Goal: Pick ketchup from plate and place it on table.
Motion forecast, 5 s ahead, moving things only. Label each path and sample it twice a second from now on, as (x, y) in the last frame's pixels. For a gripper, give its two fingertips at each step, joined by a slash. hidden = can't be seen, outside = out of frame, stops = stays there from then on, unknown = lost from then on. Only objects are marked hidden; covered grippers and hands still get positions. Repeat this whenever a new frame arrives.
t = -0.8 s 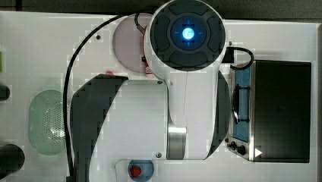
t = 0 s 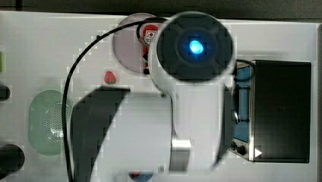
red ketchup bottle: (150, 49) hidden hidden hidden hidden hidden hidden hidden (166, 51) (185, 73) hidden
gripper: (183, 90)/(157, 66) (172, 80)/(149, 68) (167, 77)/(145, 71) (167, 58)/(145, 53) (164, 55)/(144, 52) (161, 53)/(142, 50) (161, 47)/(147, 45) (164, 52)/(150, 50) (175, 46)/(156, 41) (201, 68)/(179, 60) (191, 105)/(174, 98)

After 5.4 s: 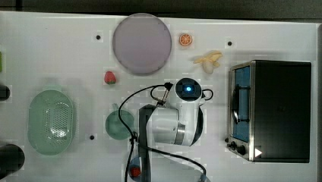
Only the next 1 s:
gripper: (179, 118)/(165, 113) (182, 111)/(163, 104) (189, 97)/(167, 86)

